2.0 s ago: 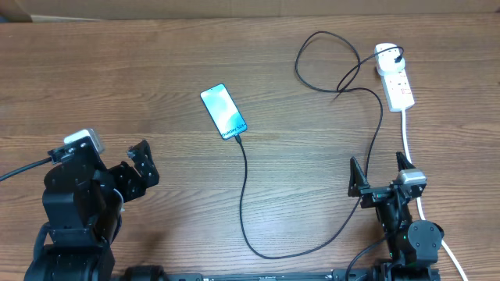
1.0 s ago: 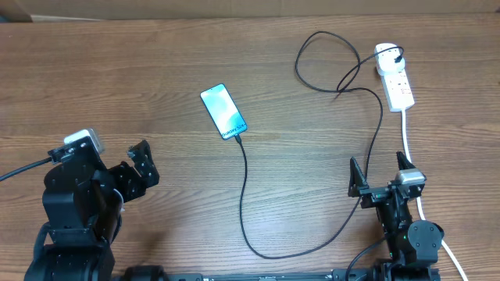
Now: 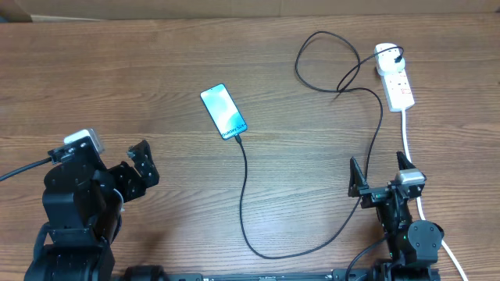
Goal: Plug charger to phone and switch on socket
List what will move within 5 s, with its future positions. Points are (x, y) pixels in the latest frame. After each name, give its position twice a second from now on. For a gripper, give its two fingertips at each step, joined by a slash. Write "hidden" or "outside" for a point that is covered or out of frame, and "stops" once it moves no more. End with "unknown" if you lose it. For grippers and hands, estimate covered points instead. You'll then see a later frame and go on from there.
robot's left gripper: (100, 165)/(144, 146) (100, 165)/(144, 146) (100, 165)/(144, 146) (100, 165)/(144, 146) (103, 176)/(147, 158) (122, 157)/(169, 159) (132, 164)/(178, 172) (135, 168)/(180, 175) (133, 171)/(178, 175) (135, 174)/(178, 176) (135, 171)/(176, 172)

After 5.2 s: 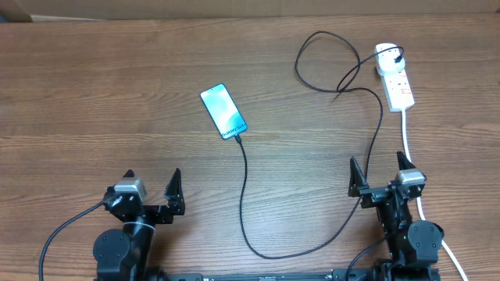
robot's left gripper: (134, 172)/(176, 171) (132, 169)/(172, 165) (126, 166)/(165, 159) (122, 168)/(163, 162) stops

